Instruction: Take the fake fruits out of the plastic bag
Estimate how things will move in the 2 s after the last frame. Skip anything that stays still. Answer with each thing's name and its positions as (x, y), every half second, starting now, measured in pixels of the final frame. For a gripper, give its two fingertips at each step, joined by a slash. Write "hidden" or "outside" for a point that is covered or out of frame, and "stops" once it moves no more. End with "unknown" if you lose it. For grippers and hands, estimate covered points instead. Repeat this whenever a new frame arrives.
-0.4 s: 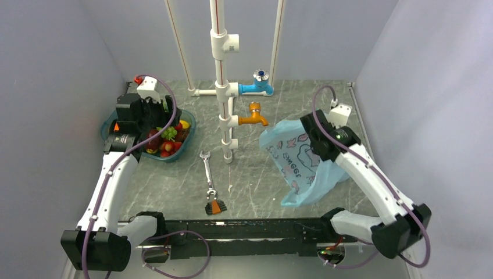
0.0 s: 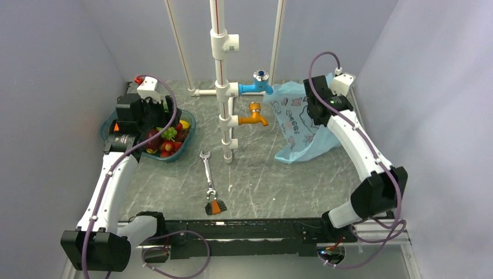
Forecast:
robot's left gripper: (162, 110)/(181, 112) (163, 110)/(181, 112) (175, 117)/(198, 124) (145, 135)/(170, 143) (94, 162)/(119, 178)
robot's right gripper: (334, 112)/(334, 113) (311, 121)/(331, 126) (297, 135)/(322, 139) (321, 142)/(346, 145) (394, 150)/(415, 154)

